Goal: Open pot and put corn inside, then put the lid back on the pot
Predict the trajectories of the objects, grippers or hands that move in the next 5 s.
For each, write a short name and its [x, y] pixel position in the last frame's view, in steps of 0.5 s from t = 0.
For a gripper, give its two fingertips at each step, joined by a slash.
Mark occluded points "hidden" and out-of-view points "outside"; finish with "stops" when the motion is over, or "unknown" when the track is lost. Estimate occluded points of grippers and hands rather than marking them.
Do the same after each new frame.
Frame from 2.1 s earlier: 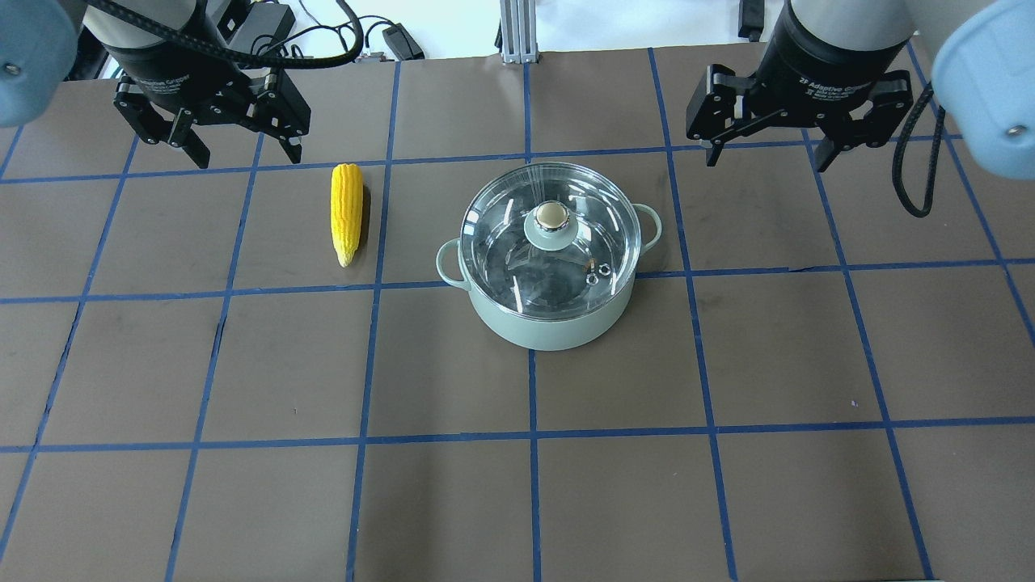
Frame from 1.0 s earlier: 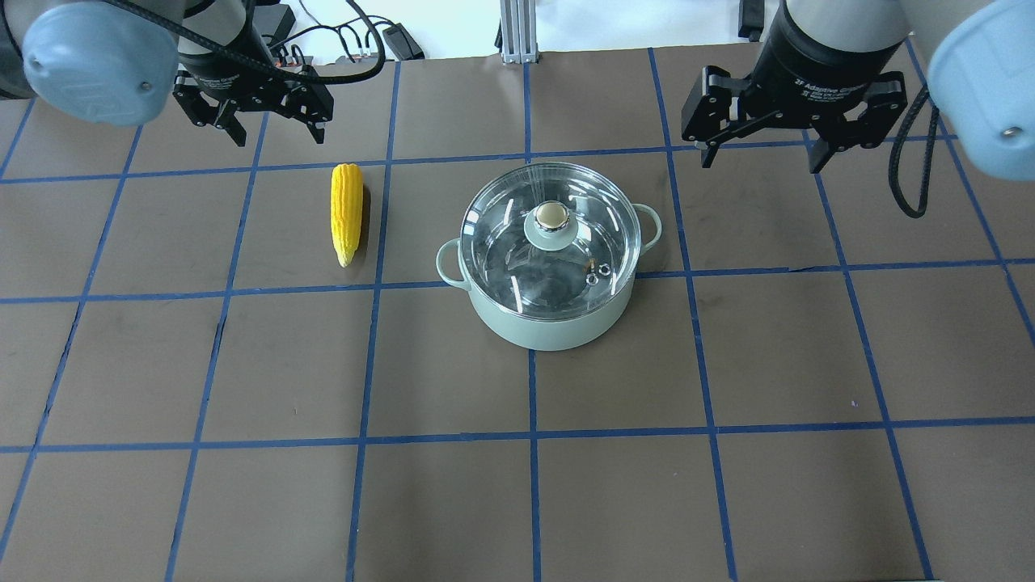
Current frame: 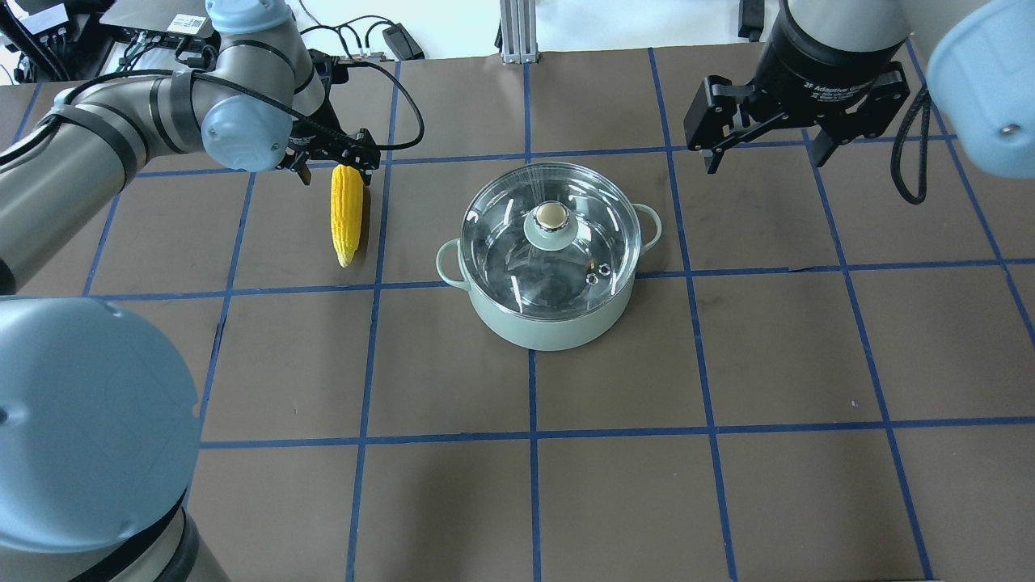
yellow corn cob: [346, 212] [346, 212] [346, 212] [346, 212] [347, 210] [331, 189] [323, 177] [374, 177] [469, 202] [529, 237] [540, 251]
glass pot lid with knob: [550, 239] [550, 239] [550, 239] [550, 239] [550, 239] [549, 239] [549, 236] [587, 213] [720, 188] [785, 199] [796, 205]
robot's left gripper: [316, 185]/[369, 185] [324, 191]/[375, 193] [322, 195]/[373, 197] [325, 198]/[374, 198] [343, 195]/[368, 194] [326, 167]/[352, 167] [316, 150]/[339, 149] [365, 147]/[389, 144] [460, 173]/[485, 168] [518, 205]/[543, 202] [529, 222]/[556, 220]
robot's right gripper: [710, 168]/[805, 161] [710, 193]/[805, 186] [683, 184]/[773, 180] [551, 183]/[625, 187] [519, 202]/[586, 207] [517, 219]/[577, 224] [532, 224]/[567, 226] [557, 190]/[595, 194] [710, 158]/[759, 162] [764, 170]/[816, 172] [774, 177]/[827, 175]

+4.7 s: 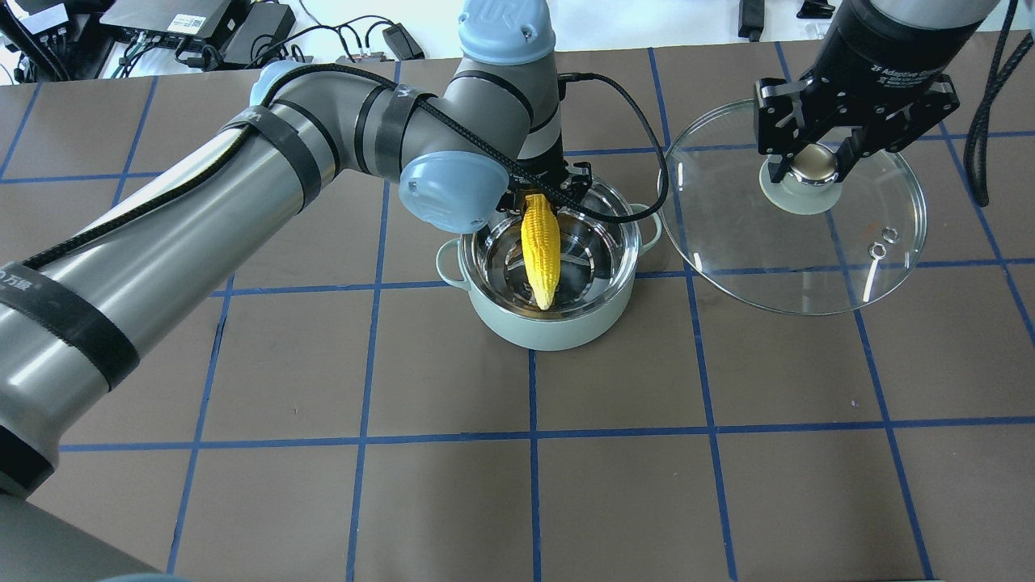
glass pot lid with knob: [794, 204] [797, 207] [794, 207] [781, 206] [691, 199] [605, 214] [553, 228] [553, 236] stops
robot's left gripper: [528, 217]/[553, 215] [521, 222]/[562, 220] [488, 218]/[553, 219] [404, 167]/[471, 167] [320, 147]/[394, 140] [280, 130]/[360, 122] [254, 130]/[334, 125] [249, 132]/[329, 128] stops
robot's right gripper: [771, 175]/[824, 175] [775, 177]/[827, 176] [773, 178]/[825, 177] [768, 179]/[819, 178] [677, 173]/[723, 173] [552, 197]/[590, 198] [537, 209]/[573, 210] [539, 224]/[575, 225] [537, 224]/[573, 226] stops

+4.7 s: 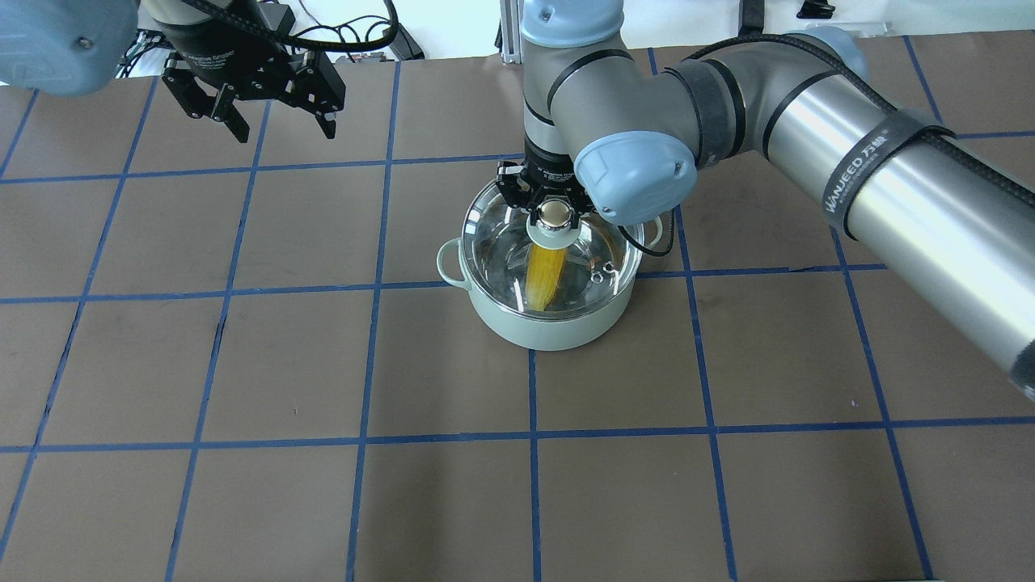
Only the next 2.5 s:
robot's right gripper: [533, 220]/[569, 222] [534, 218]/[569, 221] [535, 219]/[570, 222] [535, 219]/[571, 222] [541, 189]/[612, 196] [716, 168]/[812, 173]

